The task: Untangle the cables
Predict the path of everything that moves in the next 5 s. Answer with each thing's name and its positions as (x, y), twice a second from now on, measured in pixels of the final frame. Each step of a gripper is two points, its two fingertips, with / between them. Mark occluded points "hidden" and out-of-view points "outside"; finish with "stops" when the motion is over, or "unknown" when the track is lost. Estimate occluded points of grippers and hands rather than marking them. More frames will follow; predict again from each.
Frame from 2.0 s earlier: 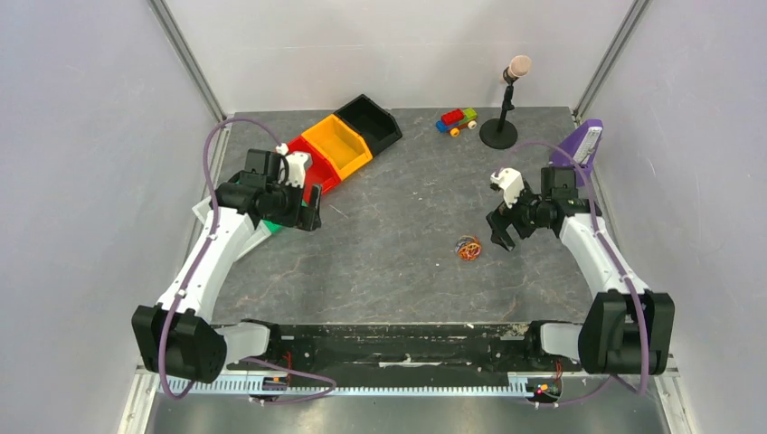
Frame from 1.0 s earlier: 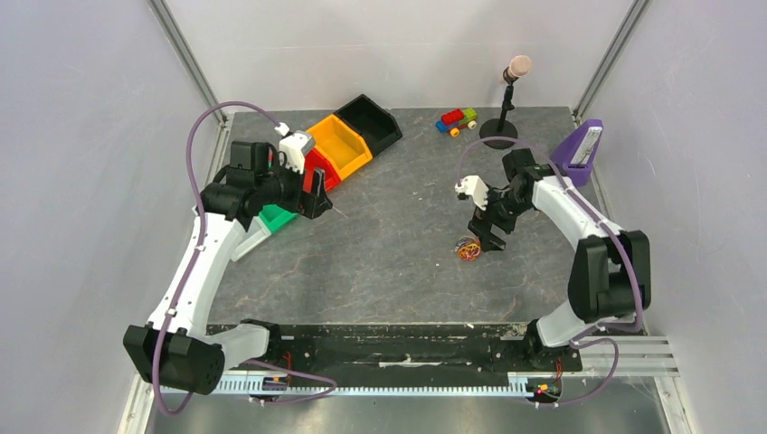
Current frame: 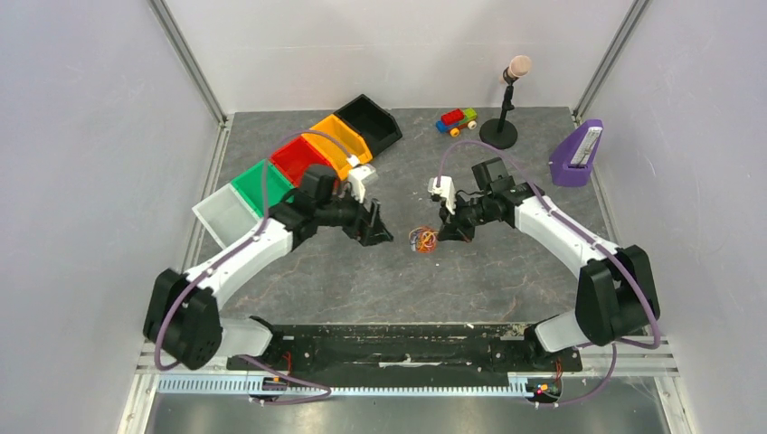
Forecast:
yellow cable: (425, 240) (418, 235) (412, 218) (422, 225) (447, 227) (463, 224) (540, 213) (518, 209) (462, 230) stops
orange cable: (423, 239) (411, 235) (382, 223) (361, 232) (346, 240) (345, 243) (325, 252) (361, 261) (379, 271) stops
blue cable: (421, 241) (412, 240) (387, 226) (365, 236) (350, 243) (347, 244) (327, 255) (359, 264) (374, 270) stops
white cable: (422, 241) (413, 240) (388, 225) (366, 234) (352, 241) (348, 243) (327, 255) (359, 264) (376, 274) stops
red cable: (424, 241) (414, 237) (387, 224) (365, 233) (350, 240) (347, 243) (326, 254) (361, 263) (376, 275) stops
robot's left gripper: (377, 224)/(392, 236) (407, 237)/(408, 237) (357, 228)/(357, 228) (331, 236)/(331, 236) (316, 243)/(316, 243) (310, 246)/(310, 246) (292, 256)/(292, 256) (352, 232)/(358, 243) (381, 221)/(392, 239) (436, 228)/(446, 247) (451, 225)/(459, 245)
robot's right gripper: (438, 237)/(438, 237) (422, 228)/(422, 228) (465, 208)/(465, 208) (507, 212)/(508, 211) (550, 218)/(551, 218) (562, 211)/(563, 211) (588, 201)/(589, 201) (517, 191)/(518, 191) (488, 231)/(488, 231) (484, 237)/(485, 236) (482, 234)/(482, 234)

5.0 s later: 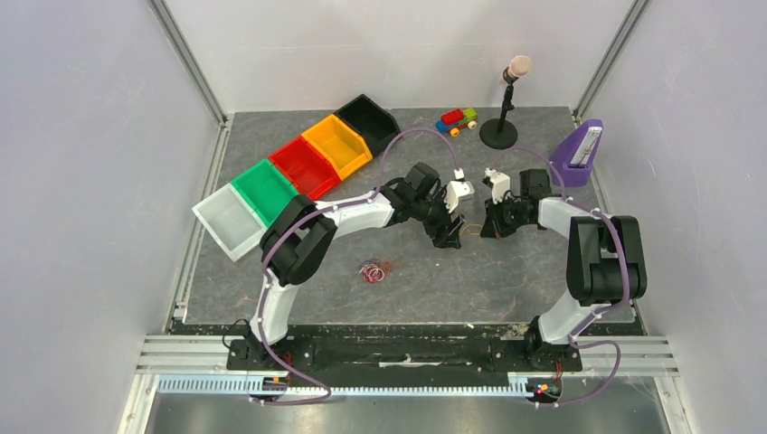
yellow cable: (457, 231) (445, 221) (394, 174) (346, 117) (344, 133) (343, 149) stops
orange cable: (378, 270) (378, 270) (378, 270) (378, 270) (378, 270) (378, 270) (378, 270) (377, 271) (379, 266) (383, 245) (418, 231)
blue cable: (373, 270) (373, 270) (373, 270) (373, 270) (373, 270) (373, 270) (373, 270) (373, 272) (375, 266) (381, 243) (424, 235)
white cable: (375, 272) (375, 272) (375, 272) (375, 272) (375, 272) (375, 272) (375, 272) (375, 273) (378, 268) (385, 247) (441, 236)
red cable: (375, 273) (375, 273) (375, 273) (375, 273) (375, 273) (375, 273) (375, 273) (375, 274) (383, 269) (403, 248) (463, 238)
robot's left gripper: (452, 226)/(460, 245) (450, 230)/(450, 230) (394, 156)/(394, 156) (346, 117)/(346, 117) (343, 132)/(343, 132) (322, 138)/(334, 147) (320, 139)/(334, 149) (352, 260)/(365, 265) (369, 262)/(369, 262) (360, 241)/(360, 241) (325, 233)/(325, 233)
robot's right gripper: (482, 234)/(482, 234) (472, 231)/(475, 230) (474, 217)/(497, 207) (471, 225)/(492, 216) (471, 230)/(491, 221) (469, 232)/(490, 223) (431, 244)/(446, 228) (392, 269)/(404, 252) (399, 270)/(400, 269) (442, 246)/(442, 246) (512, 239)/(513, 239)

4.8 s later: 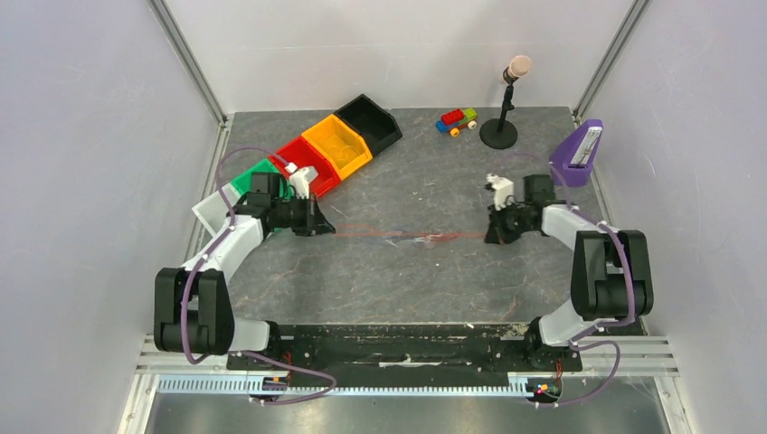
orange cable: (383, 234) (460, 228) (423, 236) (425, 238) (428, 241) (427, 242) (386, 223) (337, 200) (302, 187) (296, 174) (297, 165)
blue cable: (398, 237) (454, 232) (418, 239) (420, 240) (426, 246) (429, 248) (442, 245) (458, 241) stops
white cable: (418, 240) (467, 233) (428, 243) (429, 244) (437, 247) (438, 248) (451, 245) (468, 241) stops
red cable: (443, 237) (484, 240) (446, 254) (447, 254) (453, 251) (447, 251) (461, 249) (479, 247) (485, 246) stops
robot's left gripper: (334, 230)/(334, 230) (321, 233)/(321, 233) (388, 221)/(400, 230) (420, 212)/(429, 217) (422, 233)/(422, 233) (422, 232)/(422, 232) (416, 231)/(416, 231) (335, 183)/(335, 183) (279, 156)/(279, 156) (281, 147)/(281, 147) (277, 141)/(277, 141)
robot's right gripper: (486, 240)/(486, 240) (518, 240)/(518, 240) (476, 256)/(476, 255) (476, 257)/(476, 257) (471, 239)/(483, 230) (456, 250)/(474, 239) (443, 250)/(447, 247) (482, 240)/(482, 240) stops

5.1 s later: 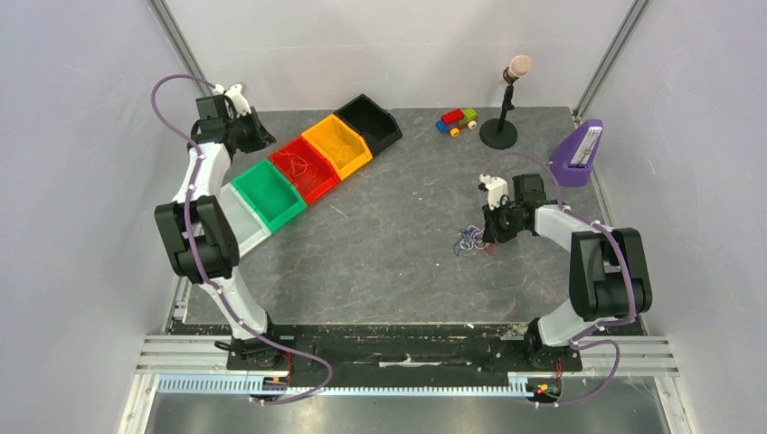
orange cable: (296, 164) (306, 173) (308, 175) (307, 175) stops
blue cable: (464, 240) (464, 240) (464, 240) (458, 246) (417, 250) (408, 257) (405, 263) (388, 234) (367, 223) (331, 218) (314, 141)
white cable: (473, 240) (473, 240) (473, 240) (469, 246) (427, 247) (417, 254) (416, 259) (432, 243) (468, 241) (484, 241) (488, 241)
red cable: (485, 246) (485, 246) (485, 246) (480, 252) (439, 253) (429, 256) (430, 261) (456, 250) (486, 246) (501, 251) (505, 252)
robot's left gripper: (276, 139)/(276, 139) (308, 147)/(308, 147) (292, 157)/(292, 157) (290, 149)/(311, 156) (370, 227)/(381, 234) (391, 237)/(395, 253) (396, 261)/(395, 270) (355, 231)/(355, 231) (308, 218)/(308, 218) (290, 201)/(290, 201) (299, 133)/(299, 133)
robot's right gripper: (485, 239)/(486, 239) (485, 239)/(486, 239) (485, 240)/(486, 239) (477, 247)/(478, 247) (433, 246)/(434, 246) (423, 252)/(423, 252) (421, 258)/(421, 258) (456, 244)/(456, 244) (485, 243)/(485, 242) (502, 250)/(506, 247) (503, 248)/(504, 248)

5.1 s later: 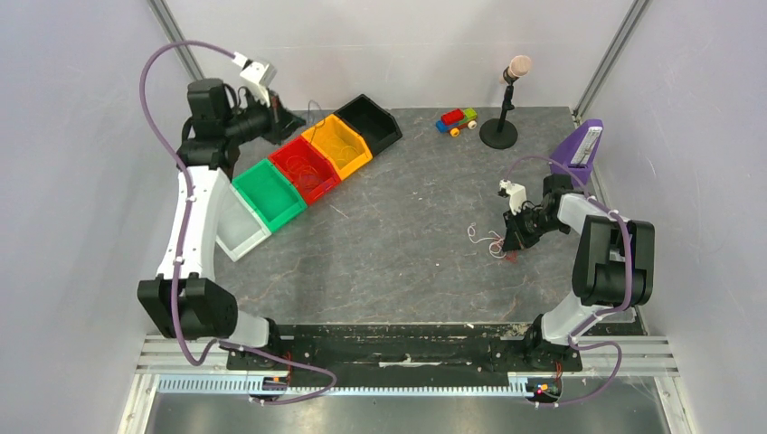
blue cable: (312, 125) (354, 97) (360, 101) (372, 112) (371, 122) stops
white cable: (488, 241) (488, 241) (486, 240) (485, 240) (485, 240) (460, 240) (427, 245) (407, 255) (406, 267) (417, 256) (428, 255)
red cable: (505, 252) (505, 252) (504, 251) (503, 251) (503, 251) (476, 250) (442, 252) (421, 258) (417, 265) (429, 256) (441, 258)
robot's left gripper: (305, 120)/(305, 120) (336, 60)/(336, 60) (344, 73)/(344, 73) (365, 94)/(365, 94) (360, 115)/(366, 119) (335, 95)/(354, 109) (369, 214)/(377, 227) (396, 241)/(398, 257) (403, 256)/(401, 272) (381, 275)/(381, 275) (378, 246)/(378, 271)
robot's right gripper: (503, 248)/(504, 248) (501, 248)/(502, 247) (500, 246)/(501, 246) (500, 247)/(501, 246) (499, 247)/(500, 246) (486, 245)/(486, 244) (432, 247)/(433, 247) (415, 255)/(415, 255) (411, 263)/(411, 262) (425, 254)/(425, 253) (437, 255)/(437, 254)

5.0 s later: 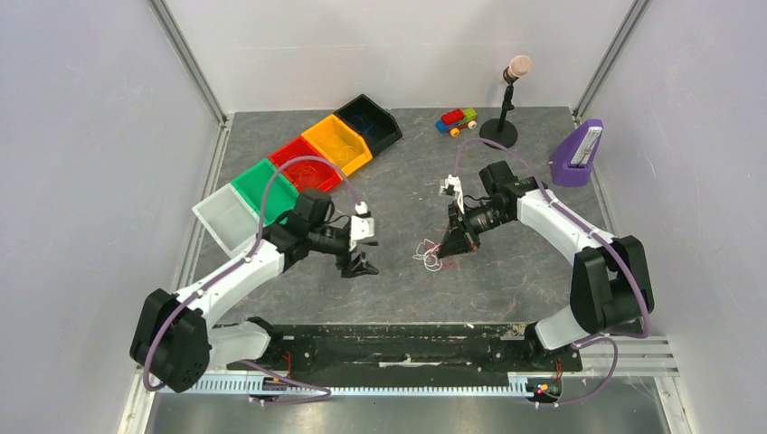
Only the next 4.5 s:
white cable: (428, 255) (416, 259) (413, 242) (373, 223) (299, 202) (250, 182) (231, 196) (211, 189) (218, 207) (227, 218)
red cable: (441, 258) (429, 258) (452, 245) (476, 242) (501, 249) (499, 250) stops
robot's left gripper: (378, 246)/(379, 271) (415, 253)/(413, 277) (367, 248)/(367, 248) (311, 233)/(311, 233) (278, 206)/(278, 206) (241, 181)/(241, 181) (215, 207)/(215, 207) (183, 182)/(183, 182) (197, 199)/(197, 199) (227, 208)/(227, 208)
robot's right gripper: (437, 255)/(437, 254) (419, 254)/(418, 253) (448, 229)/(449, 228) (488, 232)/(489, 232) (508, 240)/(508, 240) (503, 242)/(504, 242) stops

